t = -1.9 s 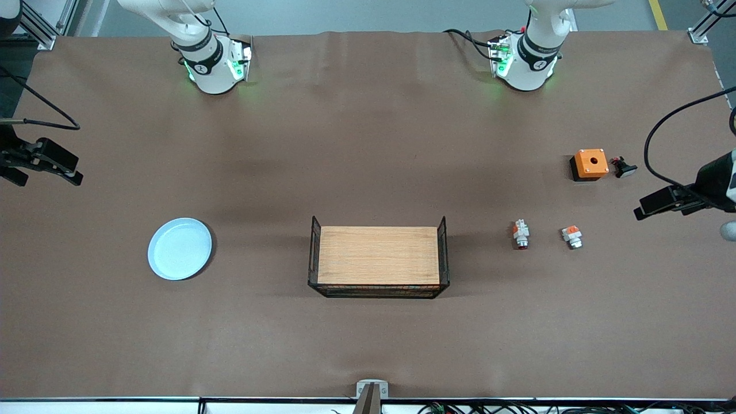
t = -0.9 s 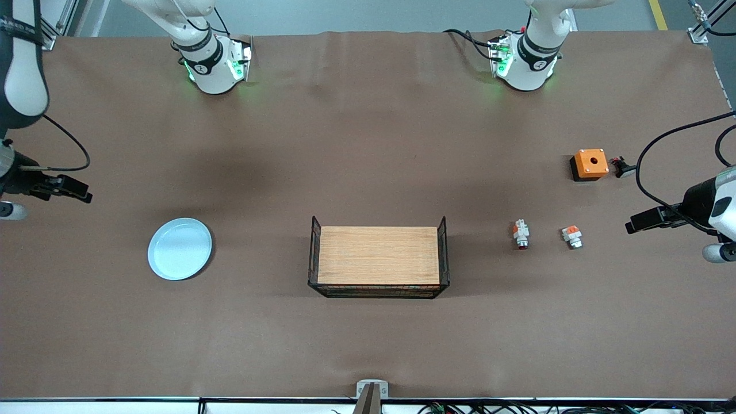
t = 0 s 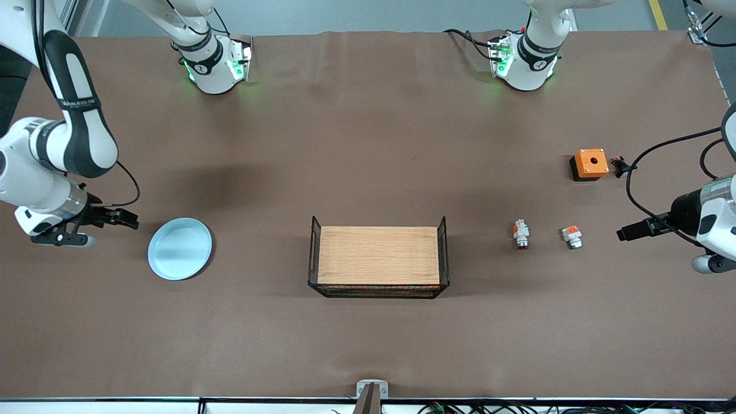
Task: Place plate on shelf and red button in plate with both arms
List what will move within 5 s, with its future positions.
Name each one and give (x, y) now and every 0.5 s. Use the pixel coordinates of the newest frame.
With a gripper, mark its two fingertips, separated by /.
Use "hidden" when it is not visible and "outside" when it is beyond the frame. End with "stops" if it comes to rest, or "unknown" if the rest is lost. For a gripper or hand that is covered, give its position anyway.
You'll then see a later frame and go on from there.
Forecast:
light blue plate: (179, 248) (179, 248) (179, 248) (179, 248) (178, 248) (183, 232) (191, 207) (224, 176) (247, 166) (272, 179) (319, 193)
robot's left gripper: (621, 236)/(657, 226) (602, 244)/(635, 231) (571, 266)/(598, 245) (546, 272)/(571, 250) (515, 254)/(540, 236) (508, 242)/(534, 227) (502, 236)/(528, 224) (504, 233)/(529, 222) (509, 233)/(533, 223) stops
robot's right gripper: (102, 224)/(134, 226) (115, 237)/(145, 239) (128, 242)/(155, 243) (142, 247)/(153, 247) (150, 248)/(151, 248) (154, 239)/(155, 239) (154, 202)/(156, 202) (188, 156)/(189, 156) (218, 133)/(219, 134) (264, 141)/(264, 142) (321, 147)/(321, 149)

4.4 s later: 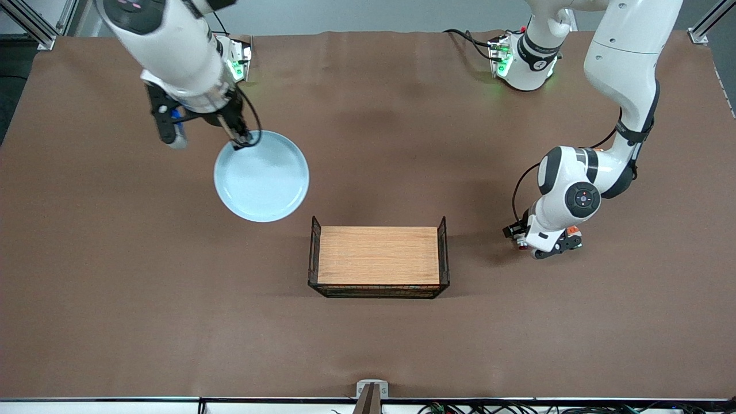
light blue plate: (261, 176) (314, 189) (336, 209) (357, 229) (374, 245) stops
robot's left gripper: (509, 233)/(532, 224) (510, 232)/(530, 224) (512, 231)/(527, 226) (515, 231)/(525, 227) (516, 230)/(526, 226) (522, 229)/(532, 225) (529, 233)/(539, 227) (537, 230)/(548, 223) (549, 225)/(560, 217) (546, 223)/(555, 212) (528, 222)/(536, 210)
robot's right gripper: (248, 137)/(249, 138) (313, 148)/(313, 150) (349, 169)/(349, 170) (368, 195)/(367, 196) (378, 207)/(377, 208) (377, 212)/(377, 214) (380, 210)/(379, 219) (379, 199)/(375, 231) (351, 157)/(353, 195) (221, 122)/(243, 160) (100, 133)/(135, 160)

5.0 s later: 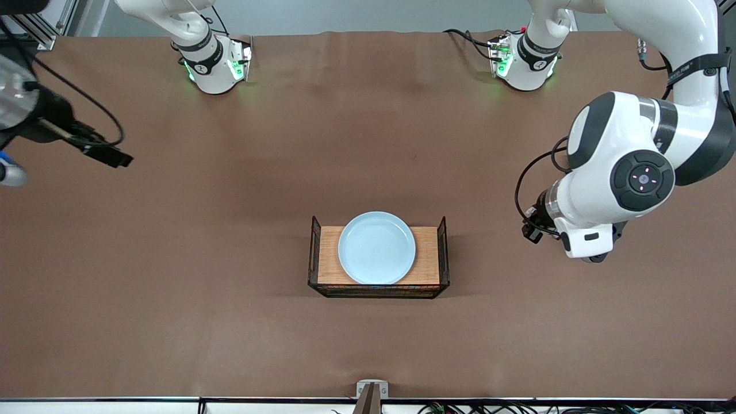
red push button: hidden hidden hidden (462, 255) (431, 258) (403, 262) (395, 260) (389, 258) stops
robot's left gripper: (528, 222)/(535, 210) (502, 223)/(509, 210) (483, 236)/(488, 223) (444, 253)/(449, 241) (406, 258)/(411, 247) (383, 265)/(389, 255) (370, 260)/(376, 251) (371, 261)/(377, 251) (369, 260)/(377, 249) (367, 263)/(379, 246) (377, 259)/(397, 233)
robot's right gripper: (95, 134)/(130, 160) (35, 155)/(74, 172) (34, 154)/(77, 164) (24, 151)/(70, 156) stops

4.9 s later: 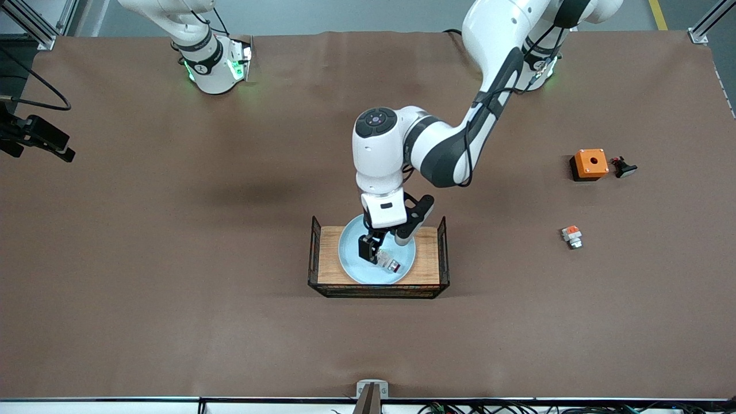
robot's left gripper: (373, 261)/(393, 236) (387, 243)/(407, 214) (442, 220)/(466, 189) (550, 207)/(582, 177) (622, 198)/(663, 178) (658, 175)/(701, 162) (692, 154)/outside (668, 132)/(716, 125) (660, 124)/(709, 118) (654, 131)/(702, 124) (654, 140)/(701, 133)

